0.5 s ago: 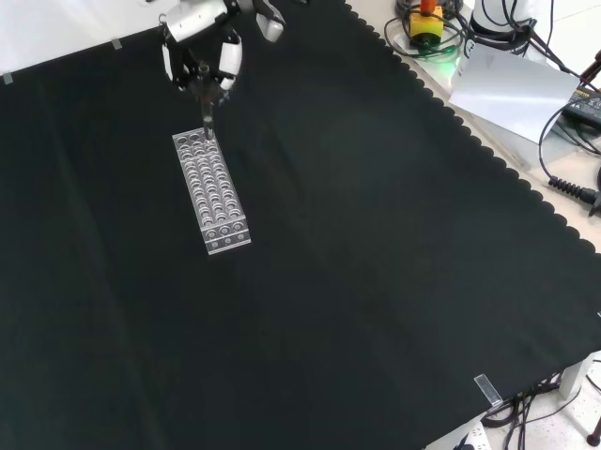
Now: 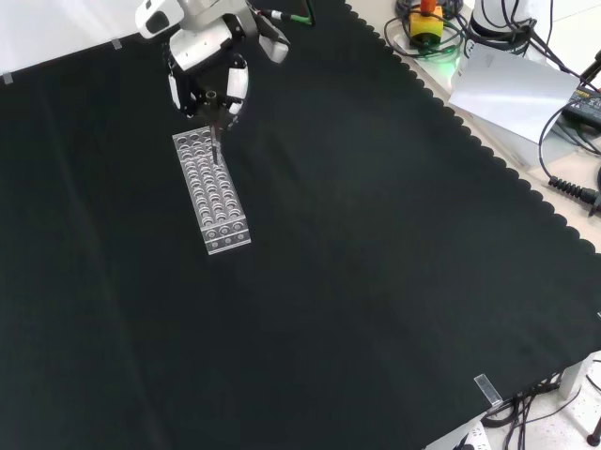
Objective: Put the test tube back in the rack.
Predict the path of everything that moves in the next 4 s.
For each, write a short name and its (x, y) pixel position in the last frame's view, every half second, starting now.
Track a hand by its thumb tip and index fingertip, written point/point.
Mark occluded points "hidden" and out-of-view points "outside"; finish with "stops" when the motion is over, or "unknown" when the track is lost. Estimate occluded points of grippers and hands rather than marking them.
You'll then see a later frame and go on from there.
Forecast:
clear glass test tube: (213, 129) (215, 143) (216, 156) (215, 168) (215, 173) (221, 183) (226, 190) (226, 194) (207, 196)
white and black robot hand: (224, 123)/(204, 115) (224, 136)/(204, 130) (225, 149)/(205, 144) (224, 161)/(204, 157) (224, 166)/(205, 163) (229, 176)/(210, 174) (234, 185)/(215, 183) (239, 187)/(214, 187) (235, 178)/(188, 184)

